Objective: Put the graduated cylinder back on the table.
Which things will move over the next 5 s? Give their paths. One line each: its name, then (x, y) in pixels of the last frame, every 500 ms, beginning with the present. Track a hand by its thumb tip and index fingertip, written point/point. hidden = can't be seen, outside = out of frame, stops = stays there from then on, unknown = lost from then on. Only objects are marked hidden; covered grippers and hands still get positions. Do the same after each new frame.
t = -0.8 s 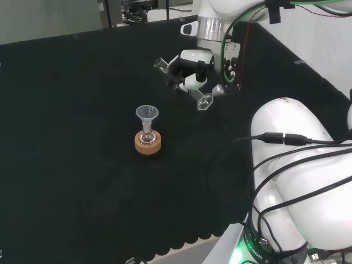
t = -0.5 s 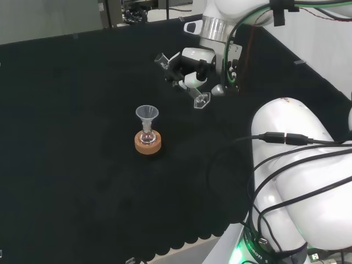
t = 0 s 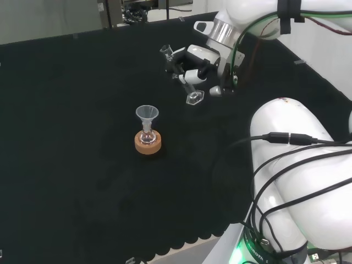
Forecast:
glass graduated cylinder: (181, 75) (179, 76) (176, 77) (174, 80) (174, 84) stops
five-fingered robot hand: (174, 76)/(168, 64) (172, 77)/(167, 65) (170, 78)/(166, 67) (168, 80)/(165, 70) (168, 85)/(164, 74) (167, 86)/(163, 75) (168, 85)/(163, 75) (168, 84)/(164, 71) (168, 79)/(168, 58) (171, 68)/(177, 39) (174, 59)/(184, 26)

